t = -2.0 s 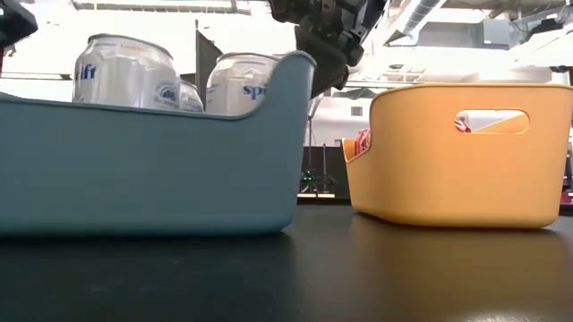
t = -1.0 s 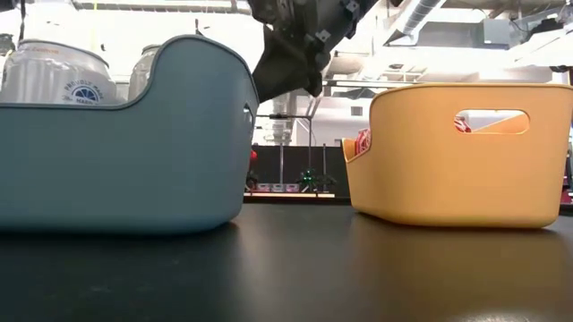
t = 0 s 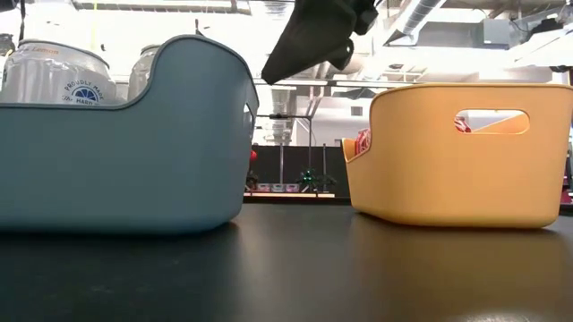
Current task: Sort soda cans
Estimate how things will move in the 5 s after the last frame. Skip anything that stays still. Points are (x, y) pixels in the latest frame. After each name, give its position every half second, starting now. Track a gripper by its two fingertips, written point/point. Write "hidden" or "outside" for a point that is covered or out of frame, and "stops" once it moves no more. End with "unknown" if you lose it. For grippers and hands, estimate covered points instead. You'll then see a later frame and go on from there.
blue plastic bin: (112, 150) (102, 151) (83, 153) (77, 155) (77, 155) (77, 153) stops
silver Spindrift lemon can: (56, 131) (43, 131) (21, 133) (14, 133) (14, 133) (9, 138) (5, 139) stops
black robot gripper: (264, 79)/(270, 82) (235, 128)/(241, 132) (214, 141)/(219, 146) (221, 147)/(227, 152) (228, 137)/(235, 143) (227, 135)/(234, 140) (228, 132)/(235, 137) (231, 129)/(236, 133) (252, 149)/(256, 153) (246, 147)/(250, 150) (240, 143)/(244, 147)

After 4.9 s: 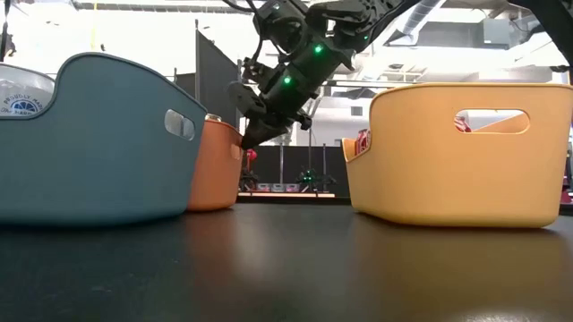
black robot gripper: (241, 145)/(245, 148) (235, 137)/(239, 140) (245, 129)/(250, 132) (312, 96)/(317, 100) (359, 86)/(364, 89) (387, 62)/(392, 64) (414, 37)/(420, 39) (449, 55)/(442, 58) (488, 100)/(462, 104) (486, 124)/(468, 125) (458, 122)/(452, 118)

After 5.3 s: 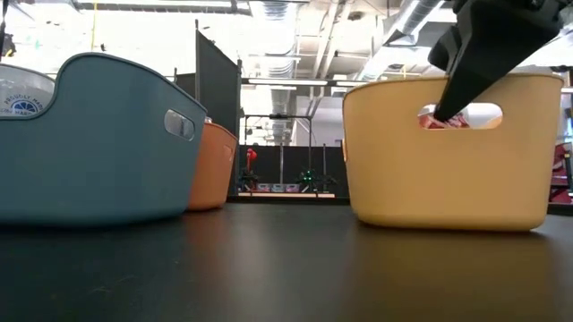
yellow plastic bin: (452, 152) (444, 132) (421, 120) (408, 115) (410, 121) (410, 121) (410, 121) (410, 121) (410, 121) (410, 121) (390, 124)
silver Spindrift lemon can: (2, 140) (2, 140) (2, 140) (2, 140) (2, 140) (2, 140) (4, 140) (8, 140) (16, 139) stops
black robot gripper: (441, 120)/(435, 116) (424, 87)/(416, 82) outside outside outside outside outside outside outside outside outside

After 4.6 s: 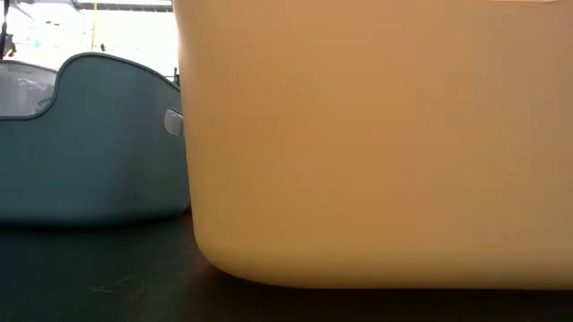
yellow plastic bin: (410, 121) (385, 124) (316, 143) (286, 157) (286, 157) (286, 157) (284, 157) (259, 153) (201, 138) (198, 135) (194, 132)

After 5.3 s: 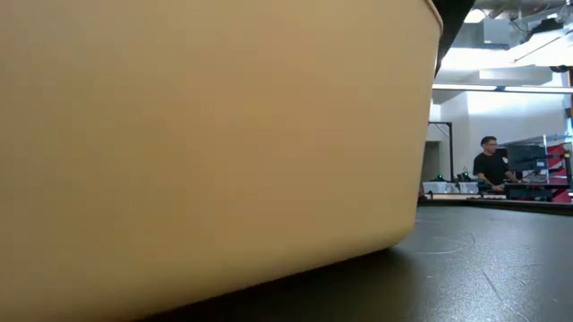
yellow plastic bin: (192, 130) (178, 130) (164, 130) (152, 130) (152, 130) (132, 126) (111, 122) (94, 121) (78, 121) (72, 121) (72, 121)
black robot gripper: (432, 77)/(424, 75) (396, 70)/(394, 70) (361, 64)/(363, 65) (333, 58)/(338, 61) (333, 58)/(338, 61) (330, 55)/(338, 59) (327, 52)/(337, 56) (320, 62)/(330, 66) (310, 80)/(320, 84) (300, 89)/(310, 93) (289, 91)/(299, 96)

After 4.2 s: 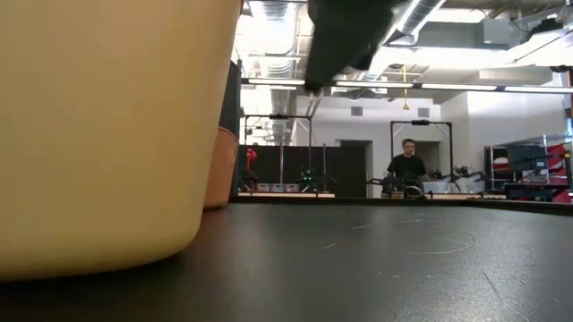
yellow plastic bin: (72, 121) (72, 121) (72, 121) (72, 121) (70, 121) (58, 121) (43, 121) (33, 121) (26, 121) stops
black robot gripper: (306, 88)/(316, 91) (295, 90)/(306, 94) (284, 92)/(295, 97) (273, 94)/(285, 99) (266, 89)/(277, 95) (219, 82)/(231, 91) (162, 75)/(176, 87) (135, 70)/(149, 84) (142, 76)/(153, 86) (188, 109)/(199, 118) (116, 46)/(130, 63)

